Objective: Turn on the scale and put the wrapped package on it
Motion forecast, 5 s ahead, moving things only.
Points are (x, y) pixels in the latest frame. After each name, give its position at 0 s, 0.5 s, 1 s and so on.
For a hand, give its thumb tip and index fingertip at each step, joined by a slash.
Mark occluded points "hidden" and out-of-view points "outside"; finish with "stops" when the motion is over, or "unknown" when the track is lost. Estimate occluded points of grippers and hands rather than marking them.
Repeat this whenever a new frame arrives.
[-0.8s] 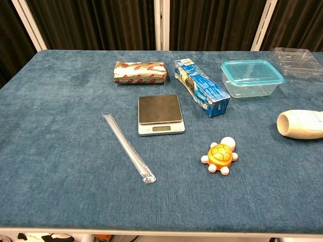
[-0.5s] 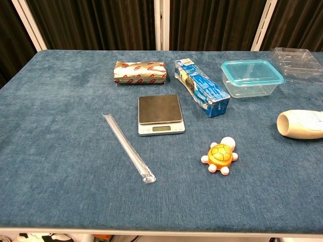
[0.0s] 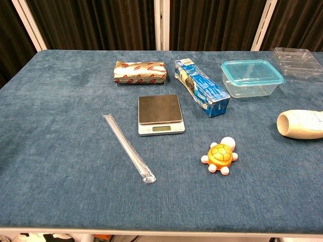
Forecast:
white robot hand with black fingers: outside outside (63, 121)/(89, 114) (98, 128)/(121, 123) (117, 131)/(137, 127) (122, 132)/(142, 129) (123, 134)/(143, 130) (123, 132)/(143, 128) (120, 115)/(139, 111) (118, 82)/(133, 69) (134, 71)/(139, 40)

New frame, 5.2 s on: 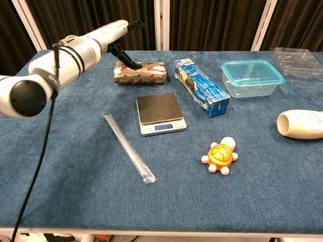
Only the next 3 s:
gold wrapped package with red logos: (140, 73) (140, 73) (137, 68) (158, 77) (153, 92) (161, 100) (163, 102)
white robot hand with black fingers: (140, 66)/(141, 29) (135, 90)/(137, 61) (137, 76)/(134, 57) (155, 87)/(154, 65) (149, 104)/(151, 80) (153, 106)/(157, 83) (150, 94)/(155, 55)

